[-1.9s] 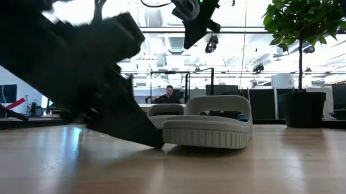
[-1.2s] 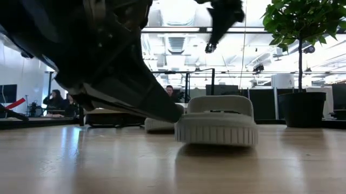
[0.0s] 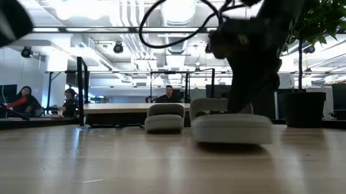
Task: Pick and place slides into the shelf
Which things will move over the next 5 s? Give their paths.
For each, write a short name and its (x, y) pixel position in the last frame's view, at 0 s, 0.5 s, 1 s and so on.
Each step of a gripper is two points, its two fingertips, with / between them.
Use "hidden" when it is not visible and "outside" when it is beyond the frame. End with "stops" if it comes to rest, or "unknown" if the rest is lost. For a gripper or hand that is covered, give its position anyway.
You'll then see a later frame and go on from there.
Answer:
beige slide sandal: (230, 122) (214, 117) (219, 120) (238, 121) (226, 119) stops
beige slide sandal: (165, 118) (138, 118) (136, 118) (136, 118) (137, 118) (138, 118) (138, 118) (138, 118) (140, 118) (148, 119) (156, 119)
robot's left gripper: outside outside outside outside outside outside (28, 25)/(28, 25) (51, 4)/(51, 4) outside outside outside
robot's right gripper: (228, 115)/(229, 115) (199, 109)/(200, 110) (236, 127)/(236, 127) (224, 117)/(225, 117) (208, 116)/(209, 116) (204, 111)/(204, 111) (165, 81)/(166, 82) (129, 100)/(130, 100) (115, 120)/(116, 120) (143, 120)/(144, 120) (169, 120)/(170, 119)

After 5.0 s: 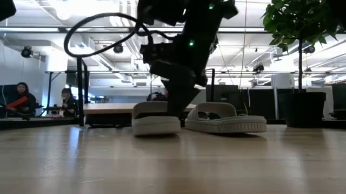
robot's left gripper: outside outside (107, 5)/outside outside (92, 8)/(94, 5) (92, 7)/(93, 5) (82, 20)/(84, 18) (83, 28)/(88, 23) stops
robot's right gripper: (169, 121)/(170, 120) (167, 44)/(168, 45) (190, 18)/(196, 23) (173, 35)/(179, 40) (158, 70)/(160, 71) (152, 47)/(153, 48) (163, 48)/(168, 49) (193, 59)/(203, 58) (190, 65)/(199, 65) (195, 72)/(205, 70) (199, 77)/(208, 75)

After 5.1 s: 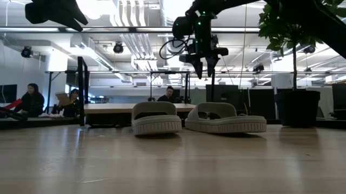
beige slide sandal: (225, 119) (225, 119) (246, 120) (265, 121) stops
beige slide sandal: (156, 119) (156, 119) (161, 120) (171, 121) (171, 121) (171, 121) (171, 121) (172, 121) (172, 121) (172, 121) (176, 121)
wooden shelf with black metal frame: (148, 103) (146, 104) (132, 103) (126, 102) (127, 101) (127, 101) (127, 101) (128, 100) (127, 101) (127, 101) (130, 100)
robot's left gripper: (82, 29)/(86, 23) (82, 29)/(86, 24) (81, 33)/(85, 29) (79, 38)/(82, 35) (78, 45)/(81, 42) (84, 40)/(87, 35) (87, 37)/(90, 31) (87, 37)/(91, 31) (87, 37)/(91, 31) (86, 40)/(90, 35) (84, 45)/(88, 40)
robot's right gripper: (200, 78)/(208, 76) (204, 76)/(205, 75) (199, 68)/(201, 67) (198, 66)/(199, 65) (194, 61)/(199, 60) (180, 58)/(188, 58) (177, 67)/(183, 67) (177, 67)/(184, 67) (171, 66)/(181, 69) (173, 71)/(182, 73) (177, 72)/(179, 73)

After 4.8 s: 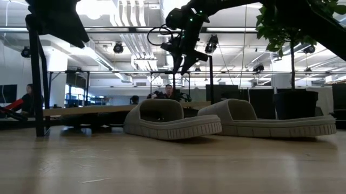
beige slide sandal: (265, 121) (265, 121) (266, 121) (266, 121) (280, 121) (290, 121) (298, 121) (309, 121) (315, 121) stops
beige slide sandal: (172, 121) (182, 121) (184, 121) (185, 121) (206, 121) (222, 121) (235, 121) (250, 121) (257, 121) stops
wooden shelf with black metal frame: (128, 101) (134, 99) (139, 90) (141, 87) (145, 84) (146, 77) (151, 71) (149, 67) (148, 66) (148, 65) (155, 60)
robot's left gripper: (84, 46)/(88, 41) (84, 46)/(87, 41) (81, 52)/(85, 48) (81, 52)/(85, 48) (82, 52)/(86, 48) (82, 53)/(86, 49) (82, 53)/(86, 49) (97, 37)/(100, 31) (110, 55)/(111, 55) (129, 64)/(130, 63) (142, 81)/(142, 80)
robot's right gripper: (175, 73)/(181, 74) (178, 67)/(179, 67) (182, 43)/(183, 43) (179, 40)/(179, 40) (169, 28)/(170, 28) (160, 5)/(160, 4) outside outside outside outside outside

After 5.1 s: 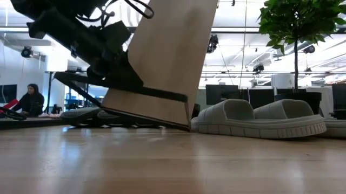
wooden shelf with black metal frame: (157, 58) (155, 52) (155, 53) (155, 53) (155, 53) (158, 52) (163, 50) (158, 40) (159, 34) (179, 33) (203, 32)
robot's left gripper: (142, 85)/(143, 84) (143, 102)/(143, 102) (138, 113)/(138, 112) (132, 113)/(133, 113) (133, 106)/(134, 106) (127, 134)/(128, 134) (128, 130)/(128, 130) (122, 131)/(122, 131) (120, 130)/(120, 131) (116, 131)/(116, 132) (110, 116)/(110, 116)

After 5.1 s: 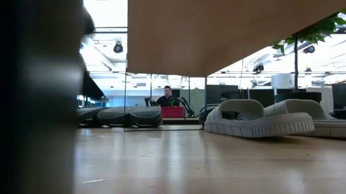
beige slide sandal: (319, 121) (319, 121) (319, 121) (319, 121) (319, 121) (319, 121) (319, 121) (310, 120) (302, 119) stops
wooden shelf with black metal frame: (208, 32) (208, 32) (216, 33) (230, 34) (235, 35) (229, 35) (210, 36) (199, 41) (205, 46) (210, 47) (210, 47)
robot's left gripper: (103, 96)/(102, 96) (97, 53)/(96, 51) (143, 43)/(143, 41) (189, 36)/(189, 34) (153, 26)/(152, 23) outside (144, 9)/(144, 6) (148, 3)/(147, 0) (162, 2)/outside outside outside
robot's right gripper: outside (249, 49)/(255, 50) (216, 64)/(220, 65) (174, 61)/(178, 64) (185, 34)/(189, 36) (210, 77)/(214, 76) (176, 76)/(179, 77) (160, 69)/(164, 71) (181, 58)/(185, 59) (217, 51)/(222, 51) (247, 77)/(250, 76)

